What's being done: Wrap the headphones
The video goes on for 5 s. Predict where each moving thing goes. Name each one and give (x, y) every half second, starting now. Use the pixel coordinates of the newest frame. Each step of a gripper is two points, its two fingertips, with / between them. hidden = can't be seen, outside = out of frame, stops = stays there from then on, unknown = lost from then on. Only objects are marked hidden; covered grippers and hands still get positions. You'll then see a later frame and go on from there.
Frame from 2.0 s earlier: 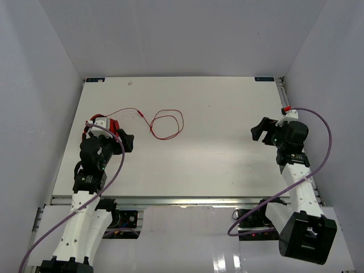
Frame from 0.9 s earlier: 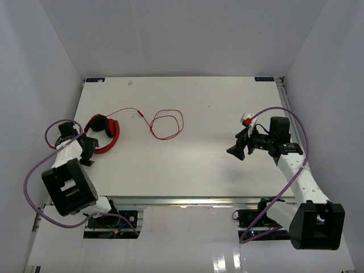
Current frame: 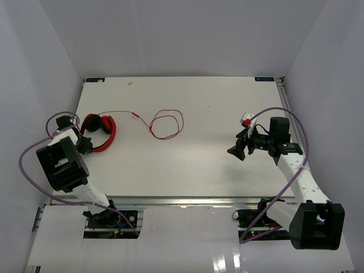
red and black headphones: (99, 131) (168, 112) (187, 110) (181, 104) (181, 101) (183, 97) (183, 89) (181, 80) (172, 76) (174, 99) (192, 130)
thin red headphone cable: (156, 122) (167, 122) (179, 119) (179, 121) (182, 121) (183, 119) (182, 117) (184, 116) (190, 118) (206, 117) (209, 120)
robot's left gripper: (91, 150)/(91, 150) (144, 121)/(144, 121) (168, 111)/(168, 111) (158, 108)/(158, 108) (159, 106)/(159, 106) (163, 105)/(163, 105) (165, 100)/(165, 100) (165, 97)/(165, 96) (153, 92)/(153, 92) (149, 102)/(149, 102) (176, 120)/(176, 120)
robot's right gripper: (227, 150)/(236, 136) (226, 155)/(229, 135) (217, 129)/(223, 111) (218, 134)/(222, 113) (211, 122)/(219, 107) (194, 118)/(199, 107) (185, 109)/(187, 103) (184, 109)/(184, 108) (203, 124)/(203, 124) (242, 113)/(243, 113) (224, 79)/(225, 79)

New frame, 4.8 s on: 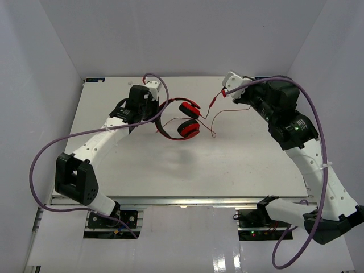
red and black headphones: (180, 119) (206, 143) (211, 149) (217, 139) (222, 115) (216, 86) (188, 56) (185, 95) (194, 136) (202, 136) (215, 113)
thin red headphone cable: (209, 117) (209, 123) (211, 124) (208, 124) (202, 121) (198, 116) (191, 109) (190, 122) (194, 135) (199, 131) (205, 120)
robot's left gripper: (160, 115)/(160, 115) (192, 129)/(192, 129) (197, 134)/(197, 134) (198, 129)/(198, 129) (201, 100)/(201, 100) (191, 83)/(191, 83) (155, 58)/(156, 58) (151, 79)/(151, 78) (172, 125)/(172, 125) (184, 126)/(184, 126) (197, 98)/(197, 98)
robot's right gripper: (241, 79)/(241, 78) (213, 84)/(213, 83) (220, 90)/(220, 89) (212, 108)/(213, 108) (197, 124)/(197, 120) (192, 142)/(191, 138) (196, 150)/(196, 150) (200, 127)/(200, 126) (213, 106)/(214, 105) (211, 116)/(211, 113) (193, 138)/(192, 131)

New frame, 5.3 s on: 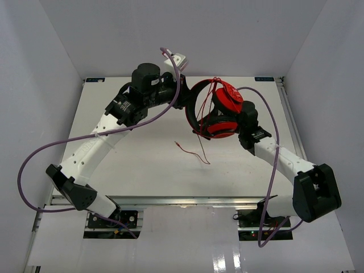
red and black headphones: (216, 108) (214, 108) (214, 109) (209, 95) (197, 90) (196, 116) (201, 136) (210, 137) (216, 119) (208, 103) (194, 112)
thin red headphone cable: (204, 119) (204, 117) (201, 115) (200, 107) (194, 104) (199, 121) (201, 135) (206, 135) (210, 120) (203, 108) (191, 118)
robot's left gripper: (196, 96)/(196, 96) (193, 96)/(194, 96) (193, 96)/(193, 97) (191, 88)/(191, 88) (164, 77)/(165, 77) (175, 106)/(175, 106) (183, 124)/(184, 124) (194, 129)/(194, 130) (198, 110)/(198, 110) (186, 94)/(186, 94) (171, 121)/(172, 121)
robot's right gripper: (193, 130)/(198, 122) (213, 123)/(223, 111) (197, 154)/(198, 136) (196, 151)/(196, 150) (202, 151)/(202, 151) (215, 107)/(215, 107) (225, 113)/(225, 112) (211, 124)/(211, 123) (204, 133)/(205, 130) (205, 143)/(205, 142) (206, 144)/(206, 144)

